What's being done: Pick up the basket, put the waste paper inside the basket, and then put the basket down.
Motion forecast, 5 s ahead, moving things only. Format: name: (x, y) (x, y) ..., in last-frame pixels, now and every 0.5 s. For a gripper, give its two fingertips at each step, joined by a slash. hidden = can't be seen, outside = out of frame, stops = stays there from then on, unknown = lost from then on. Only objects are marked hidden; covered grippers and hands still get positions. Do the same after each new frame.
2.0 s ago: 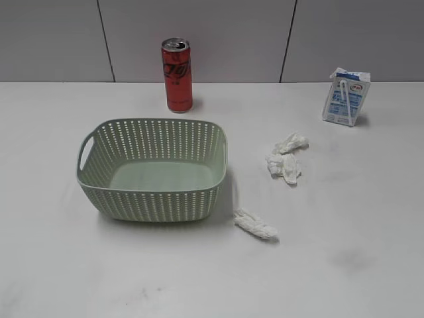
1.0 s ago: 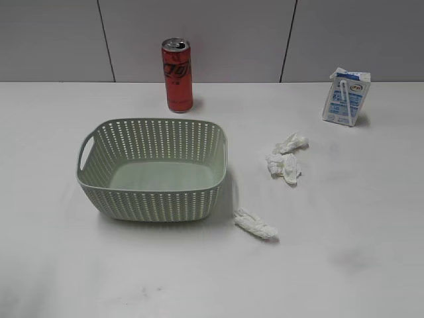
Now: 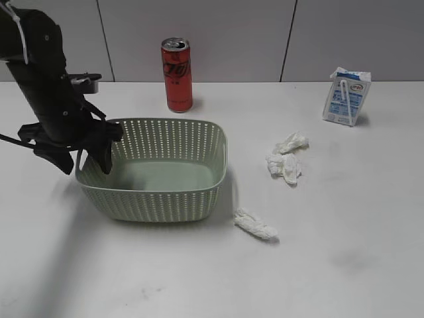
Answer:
green plastic basket: (152, 170) (141, 167) (127, 155) (97, 172) (79, 172) (71, 174) (89, 182) stops
rolled white paper wad: (255, 225) (255, 225) (255, 225) (255, 225) (256, 224) (261, 218) (163, 121) (137, 186) (138, 190) stops
crumpled white paper wad: (284, 168) (284, 168) (284, 168) (284, 168) hidden hidden (284, 168) (284, 168) (284, 168) (285, 166) (281, 158)
robot's left gripper: (74, 167)/(106, 171) (85, 170)/(85, 170) (56, 162)/(56, 162) (31, 166)/(31, 166) (4, 166)/(4, 166) outside (23, 183)/(23, 183) stops
robot's right gripper: outside outside outside (354, 193)/(375, 179) (254, 225)/(272, 209) (256, 224)/(259, 222) (165, 114)/(167, 112) (146, 114)/(183, 93) (280, 155)/(310, 149) (273, 170)/(300, 168) (279, 146)/(281, 146)

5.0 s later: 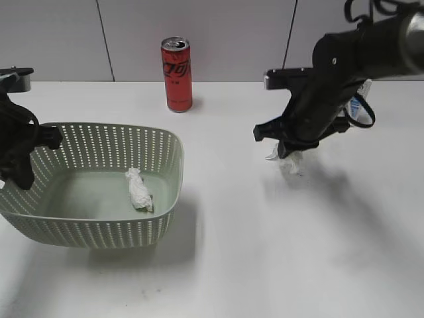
green plastic basket: (91, 185) (91, 185) (91, 185) (91, 185) (93, 184) (95, 182) (99, 180) (141, 161) (195, 160) (207, 160) (207, 160)
rolled white paper wad: (139, 190) (140, 190) (141, 189) (141, 188) (144, 186) (147, 184) (152, 181) (185, 163) (226, 163) (237, 163) (237, 163)
crumpled white paper wad: (291, 159) (164, 147) (136, 199) (136, 214) (138, 213) (141, 212) (146, 209) (181, 186) (225, 180) (236, 178) (236, 178)
tapered white paper wad: (290, 145) (290, 145) (290, 145) (286, 147) (237, 157) (177, 168) (129, 176) (161, 158) (205, 158) (216, 158) (216, 158)
robot's left gripper: (24, 184)/(24, 184) (24, 184)/(24, 184) (24, 185)/(24, 185) (24, 184)/(24, 184) (26, 182)/(26, 182) (30, 183)/(30, 183) (32, 183)/(32, 183) (87, 160)/(87, 160) (152, 156)/(152, 156) (130, 156)/(166, 158) outside/(42, 34)
robot's right gripper: (282, 154)/(284, 154) (125, 95)/(129, 93) (185, 71)/(222, 63) (269, 134)/(297, 141) (287, 139)/(289, 139) (144, 81)/(146, 81) (156, 117)/(193, 94) (362, 62)/(402, 53) outside outside outside

